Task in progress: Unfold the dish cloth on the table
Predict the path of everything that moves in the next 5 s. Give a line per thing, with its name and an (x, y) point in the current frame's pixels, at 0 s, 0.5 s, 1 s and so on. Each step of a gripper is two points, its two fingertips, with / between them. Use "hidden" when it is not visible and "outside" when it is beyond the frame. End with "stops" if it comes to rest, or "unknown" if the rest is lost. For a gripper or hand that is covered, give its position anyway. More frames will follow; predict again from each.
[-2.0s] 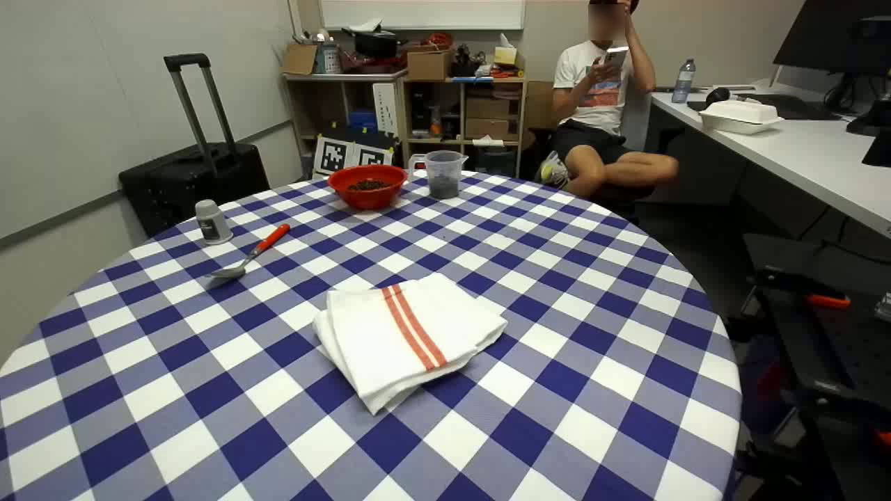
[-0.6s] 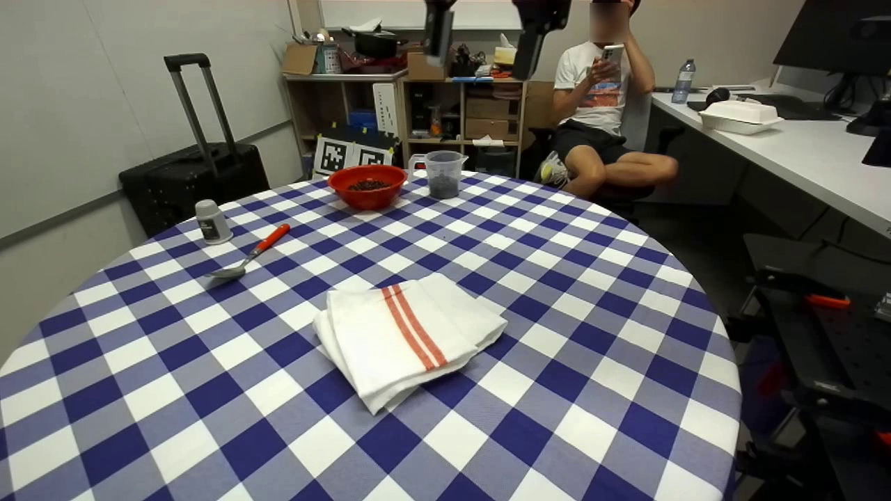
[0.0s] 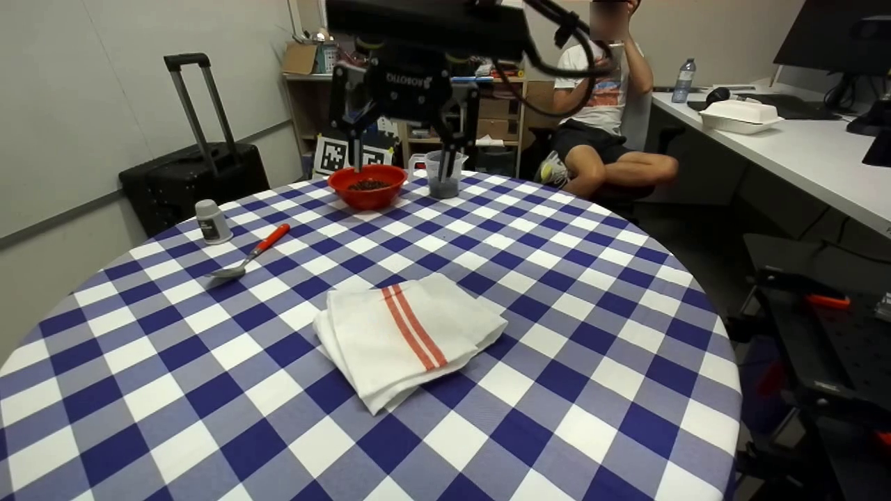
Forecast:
white dish cloth with red stripes: (405, 335) (405, 335) (405, 335) (405, 335) (394, 335) (341, 337) (251, 341) (285, 271) (316, 203) (324, 155) (279, 146)
gripper: (437, 179)/(360, 170) (426, 245)/(351, 244) (411, 271)/(340, 272) (381, 298)/(339, 299) (333, 312)/(331, 312) (247, 274)/(244, 274) (181, 175)/(176, 175) (234, 55)/(231, 54) outside outside outside

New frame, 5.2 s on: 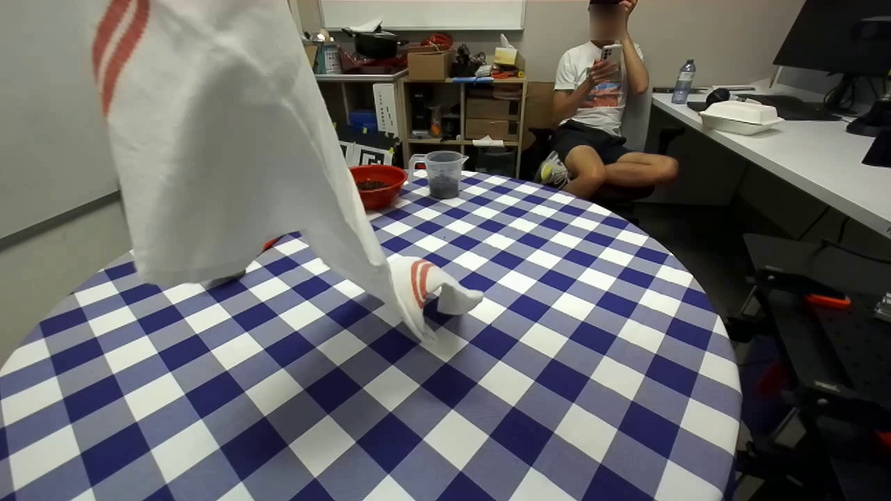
white dish cloth with red stripes: (251, 150) (211, 227) (172, 304) (174, 332) (263, 268) (376, 247) (424, 243) (447, 246) (481, 239) (502, 240) (504, 250)
gripper: outside outside outside outside outside outside (441, 4)/(440, 4) (495, 43)/(494, 43) (556, 62)/(555, 62) (596, 70)/(590, 68) (613, 85)/(580, 75)

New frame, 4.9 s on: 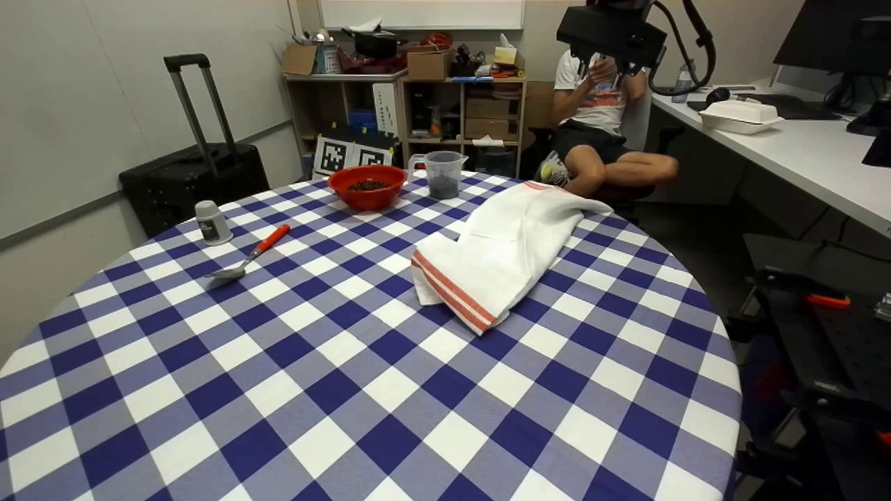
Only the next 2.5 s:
gripper: (611, 84)/(583, 74) (606, 111)/(554, 97) (584, 144)/(517, 133) (612, 142)/(534, 143) (658, 84)/(601, 101) (652, 68)/(629, 85)

